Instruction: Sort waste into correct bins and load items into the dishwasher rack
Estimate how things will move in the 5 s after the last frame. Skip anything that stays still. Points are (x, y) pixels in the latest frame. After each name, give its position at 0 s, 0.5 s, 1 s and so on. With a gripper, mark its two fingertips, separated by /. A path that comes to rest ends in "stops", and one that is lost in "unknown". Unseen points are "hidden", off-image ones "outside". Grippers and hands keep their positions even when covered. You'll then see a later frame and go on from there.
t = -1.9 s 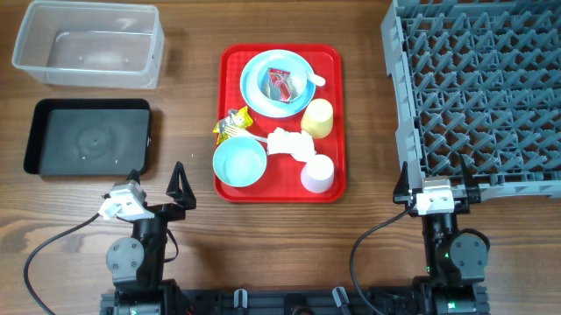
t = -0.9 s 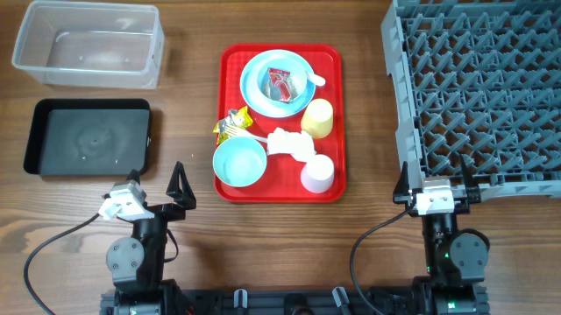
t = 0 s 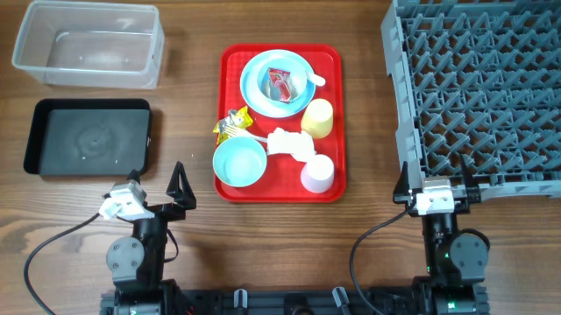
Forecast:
yellow wrapper: (232, 124) (232, 124) (232, 124) (232, 124) (232, 124) (232, 124) (232, 124) (232, 124) (232, 124) (235, 122) (235, 112)
robot's left gripper: (137, 171)/(178, 163) (147, 169)/(188, 165) (147, 172)/(189, 169) (139, 164)/(184, 157) (165, 139)/(207, 126) (201, 132)/(238, 119) (206, 98)/(249, 93) (219, 96)/(257, 95) (229, 106)/(256, 105) (240, 115)/(246, 115) (242, 112)/(242, 112)
robot's right gripper: (406, 163)/(458, 156) (375, 174)/(417, 152) (379, 171)/(431, 148) (370, 140)/(418, 101) (350, 99)/(378, 52) (347, 102)/(370, 61) (368, 86)/(409, 66) (383, 85)/(427, 72) (386, 84)/(425, 73) (383, 84)/(418, 76) (382, 87)/(416, 80)

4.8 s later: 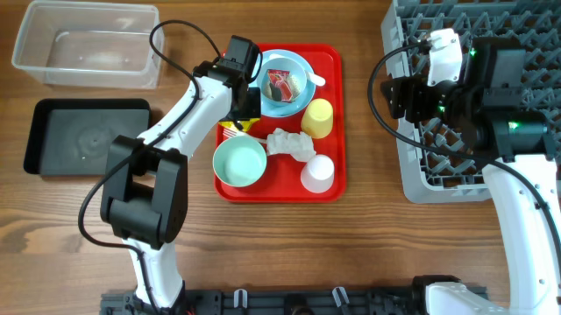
yellow wrapper: (238, 120) (231, 101) (160, 57) hidden hidden (94, 66) (94, 66) (94, 66) (94, 66) hidden hidden
crumpled white napkin: (291, 144) (291, 144) (291, 144) (291, 144) (291, 144) (291, 144) (291, 144) (290, 144) (288, 144) hidden (115, 52)
robot's left gripper: (243, 112)/(243, 112) (228, 87)/(228, 87) (176, 45)/(176, 45) (86, 12)/(91, 10) (96, 45)/(136, 29) (207, 86)/(245, 84) (270, 123)/(298, 132) (287, 134)/(288, 135) (273, 104)/(273, 104) (151, 20)/(151, 20) (93, 37)/(121, 25)

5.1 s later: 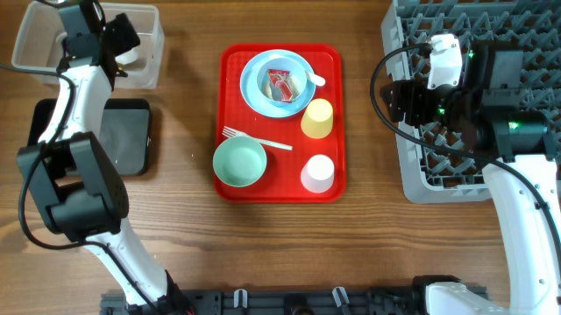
red wrapper: (280, 85) (280, 85) hidden hidden hidden hidden hidden (132, 41) stops
robot's left gripper: (88, 42)/(126, 26) (190, 43)/(229, 38) (276, 78)/(308, 83) (276, 86)/(299, 87) (286, 87)/(287, 87) (283, 71)/(283, 71) (182, 14)/(182, 14) (91, 31)/(129, 11) (127, 58)/(167, 42) (151, 93)/(195, 77) (81, 119)/(121, 89)
robot's right gripper: (382, 91)/(416, 86) (382, 91)/(416, 85) (382, 91)/(416, 86) (381, 93)/(416, 88) (381, 94)/(416, 89) (381, 94)/(416, 89) (381, 93)/(416, 88) (379, 94)/(413, 90) (379, 94)/(413, 90) (324, 124)/(360, 109) (270, 160)/(299, 145)

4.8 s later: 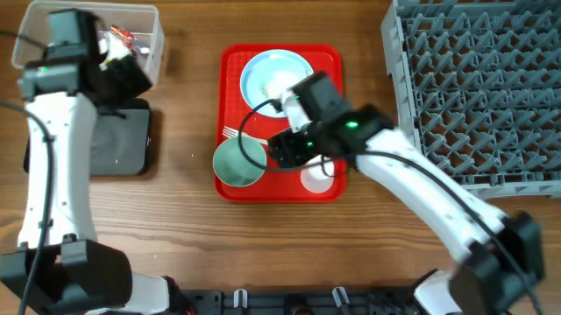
mint green bowl: (239, 162) (239, 162) (239, 162) (251, 157) (262, 152) (339, 97) (416, 42) (461, 12) (453, 15) (442, 20) (430, 27)
robot's left gripper: (100, 109)/(141, 83) (80, 121)/(119, 91) (87, 125)/(125, 95) (91, 127)/(129, 97) (93, 127)/(131, 96) (93, 127)/(131, 96) (93, 124)/(130, 93) stops
robot's right gripper: (271, 152)/(301, 136) (260, 158)/(285, 145) (249, 151)/(268, 143) (256, 160)/(270, 156) (289, 144)/(289, 144) (417, 6)/(418, 6) (473, 5)/(473, 5) (479, 7)/(479, 7) (467, 12)/(468, 12) (470, 14)/(471, 14) (457, 19)/(460, 19)

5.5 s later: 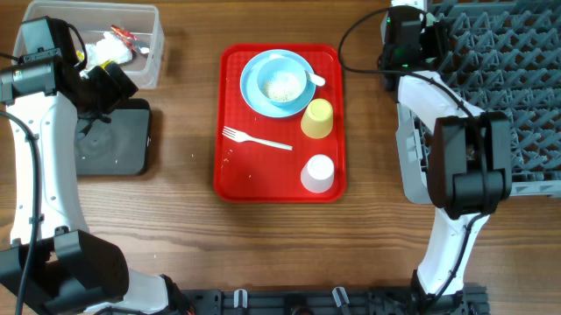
mint green bowl: (417, 33) (419, 44) stops
robot's left gripper: (92, 122)/(130, 91) (92, 121)/(129, 90) (92, 121)/(129, 90) (93, 124)/(130, 93) (94, 127)/(131, 96) (199, 79)/(245, 80) (266, 73)/(304, 77) (261, 83)/(282, 83) (270, 78)/(289, 78) (286, 78)/(307, 81) (292, 87)/(298, 88)
robot's right gripper: (422, 31)/(447, 26) (406, 36)/(442, 26) (402, 23)/(443, 12) (308, 60)/(341, 52) (305, 57)/(330, 53) (381, 48)/(411, 55) (426, 62)/(456, 74) (424, 69)/(454, 82) stops

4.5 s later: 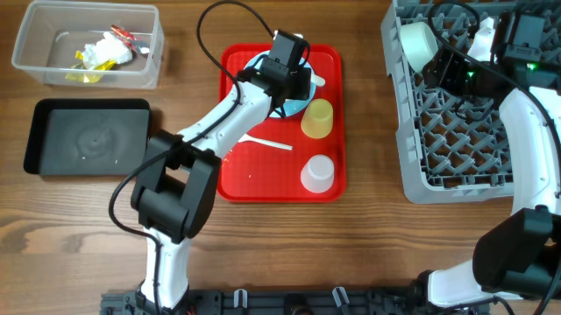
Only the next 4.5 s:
light blue bowl of rice: (281, 81) (281, 81) (281, 81) (272, 84) (258, 87) (213, 94) (154, 128) (116, 140) (106, 129) (98, 114)
white plastic spoon: (297, 70) (297, 70) (297, 70) (293, 74) (288, 78) stops
robot's left gripper: (286, 78)/(307, 81) (292, 87)/(298, 88) (294, 86)/(294, 86) (287, 92)/(287, 92) (274, 93)/(274, 93) (244, 95)/(245, 95) (173, 112)/(173, 112) (135, 118)/(136, 118) (113, 106)/(113, 106) (92, 93)/(92, 93)

